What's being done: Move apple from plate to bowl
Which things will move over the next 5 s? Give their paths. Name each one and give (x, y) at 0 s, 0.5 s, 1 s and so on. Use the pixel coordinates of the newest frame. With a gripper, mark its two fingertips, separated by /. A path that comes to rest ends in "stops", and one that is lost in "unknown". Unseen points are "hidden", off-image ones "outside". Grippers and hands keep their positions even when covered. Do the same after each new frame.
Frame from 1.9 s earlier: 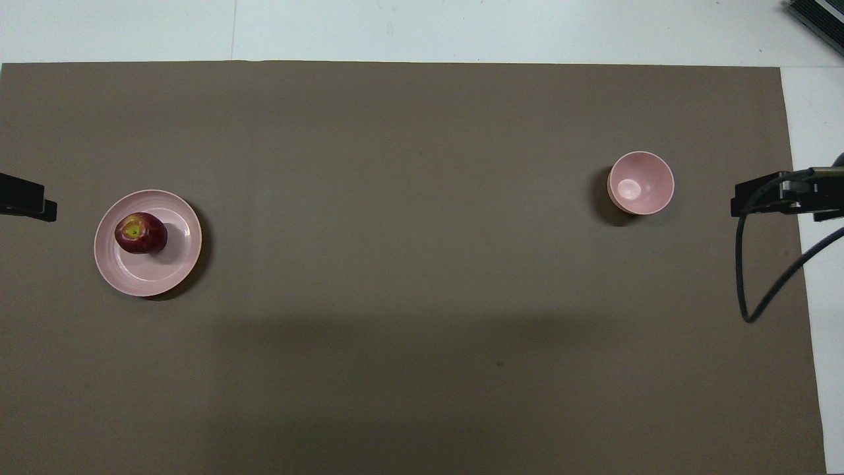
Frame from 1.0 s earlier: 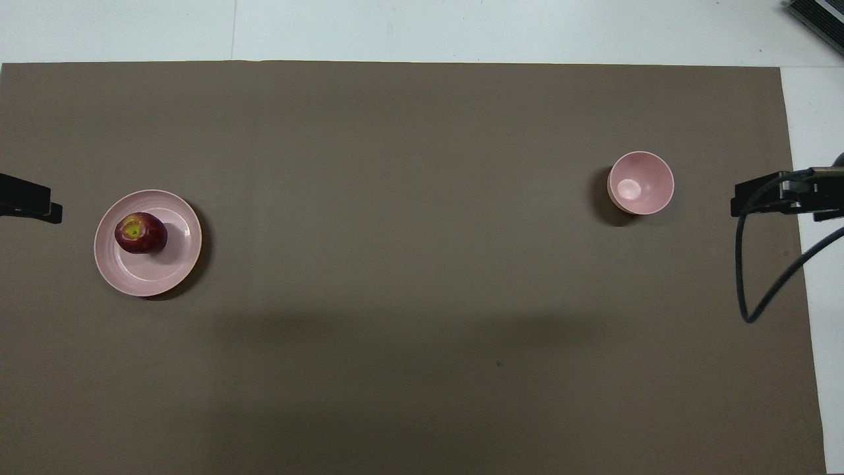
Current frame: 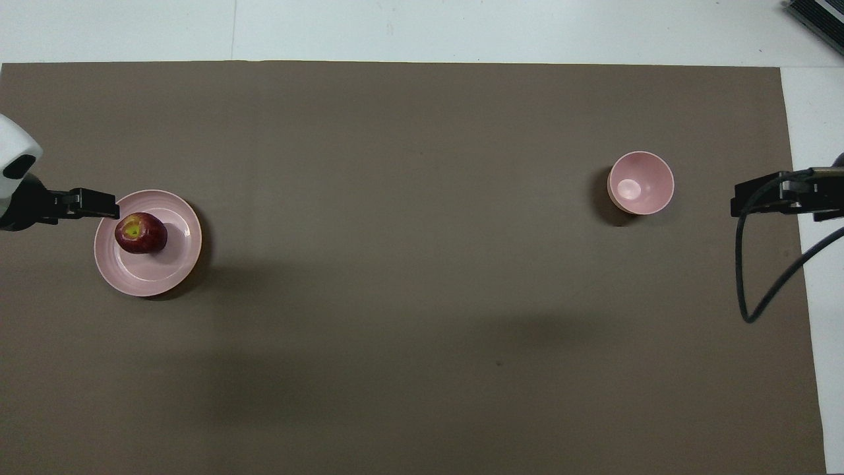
red apple: (141, 234) (141, 234) (141, 234) (141, 233) (119, 216) (120, 199) (146, 193) (186, 204) (242, 202) (312, 204) (402, 238)
robot's left gripper: (112, 211)/(53, 216) (141, 213)/(89, 217) (161, 223)/(113, 227) (162, 229)/(122, 232) (138, 207)/(94, 215) (138, 185)/(95, 198) (162, 173)/(122, 188) (195, 186)/(157, 209) (256, 177)/(230, 218) (320, 172)/(299, 224) (415, 212)/(388, 266)
robot's right gripper: (816, 212)/(738, 207) (816, 212)/(738, 207) (816, 212)/(738, 207) (816, 212)/(738, 207) (816, 212)/(738, 207) (816, 212)/(738, 207) (816, 212)/(738, 207) (761, 198)/(694, 188) (678, 202)/(623, 187) (594, 197)/(552, 176) (538, 195)/(506, 175)

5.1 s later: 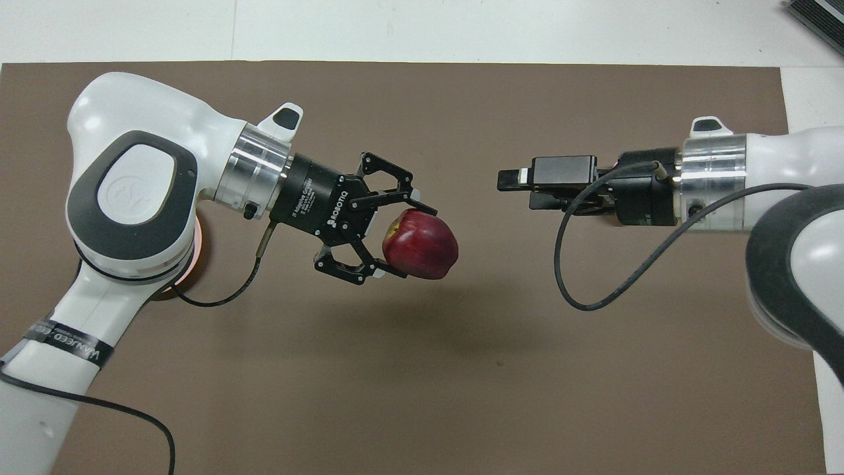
red apple: (421, 245) (470, 219) (496, 226) (514, 232) (526, 235) (524, 241) (511, 248) (508, 247) (533, 225) (591, 203) (639, 200)
robot's left gripper: (431, 214)/(405, 269) (477, 185)/(461, 247) (502, 191)/(488, 256) (518, 195)/(506, 261) (530, 201)/(519, 267) (531, 204)/(519, 270) (530, 203)/(515, 281) (468, 182)/(454, 253) (412, 183)/(393, 244) (341, 174)/(323, 231) (262, 189)/(230, 238)
robot's right gripper: (530, 199)/(501, 180) (521, 232)/(505, 222) (521, 229)/(517, 216) (522, 220)/(521, 201) (514, 227)/(513, 207) (509, 227)/(508, 209) (490, 236)/(487, 214) (488, 238)/(483, 216) (527, 208)/(518, 185) (603, 192)/(579, 173) (654, 191)/(619, 179)

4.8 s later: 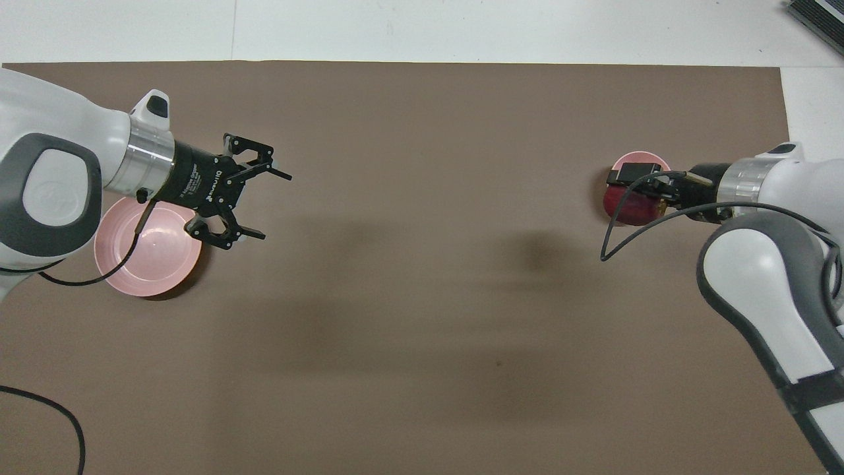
red apple: (632, 202) (647, 197) (646, 189) (644, 186) (641, 184) stops
robot's left gripper: (289, 178)/(265, 232) (243, 199)/(204, 241) (206, 227)/(156, 260) (170, 202)/(119, 226) (141, 201)/(83, 215) (115, 219)/(46, 225) (117, 223)/(49, 228) (114, 222)/(46, 227) (86, 219)/(16, 223) (72, 217)/(3, 219) (54, 224)/outside
robot's right gripper: (641, 193)/(610, 178) (663, 189)/(625, 180) (667, 181)/(628, 177) (671, 173)/(632, 169) (679, 172)/(632, 167) (685, 160)/(636, 155) (741, 143)/(680, 137) (815, 191)/(739, 183) (821, 217)/(744, 207) stops

